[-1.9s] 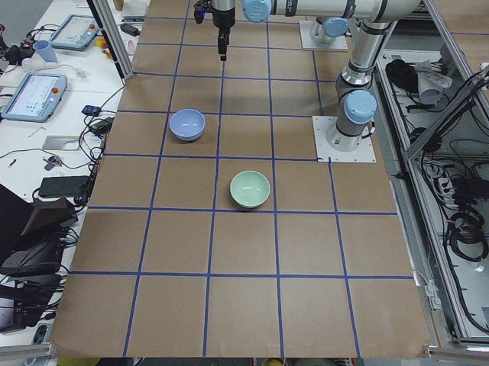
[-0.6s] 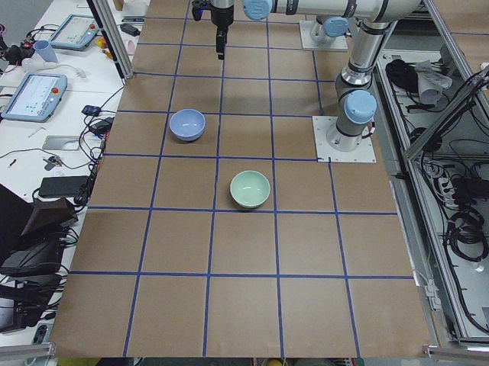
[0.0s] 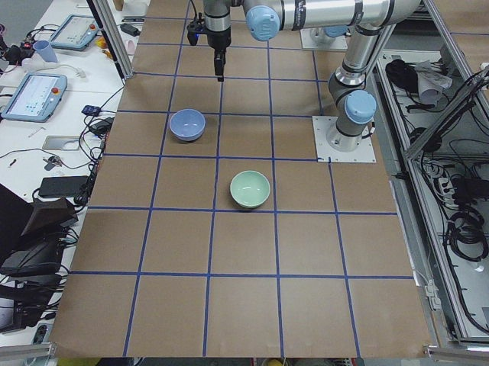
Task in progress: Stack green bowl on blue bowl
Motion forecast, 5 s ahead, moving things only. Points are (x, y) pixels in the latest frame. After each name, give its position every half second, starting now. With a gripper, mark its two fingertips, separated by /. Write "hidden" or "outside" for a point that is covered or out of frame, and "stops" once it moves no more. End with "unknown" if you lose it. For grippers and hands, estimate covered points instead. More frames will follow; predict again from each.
robot's left gripper: (221, 82)/(223, 65) (231, 122)/(230, 102) (247, 159)/(246, 137) (249, 189)/(250, 167) (247, 206)/(247, 184) (248, 215)/(248, 193) (249, 215)/(249, 194) (249, 216)/(250, 195) (250, 212)/(250, 201) (249, 208)/(249, 205) (247, 207)/(248, 204)

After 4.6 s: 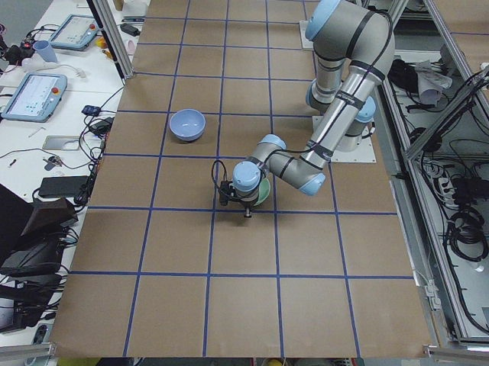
green bowl: (250, 189) (247, 182) (244, 175) (238, 164) (222, 138) (205, 111) (195, 99) (194, 102) (192, 107) (190, 111) (187, 119)
robot's left gripper: (249, 208)/(249, 206) (247, 206)/(247, 203) (247, 202)/(247, 200) (243, 188)/(243, 186) (227, 164)/(226, 162) (202, 125)/(202, 123) (194, 114)/(194, 112) (194, 116)/(194, 115) (192, 124)/(192, 122) (190, 127)/(190, 125) (189, 131)/(191, 123)

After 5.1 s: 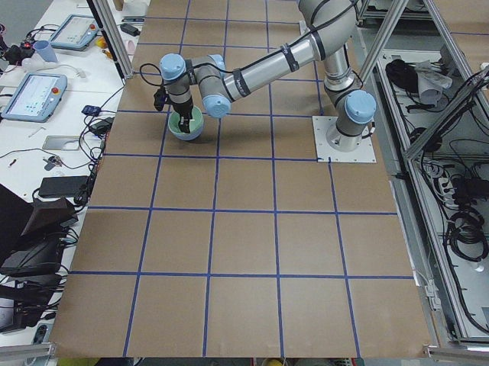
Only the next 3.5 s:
robot's left gripper: (189, 132)/(190, 121) (188, 126)/(191, 109) (199, 99)/(203, 83) (210, 72)/(215, 58) (216, 64)/(220, 50) (219, 62)/(223, 47) stops

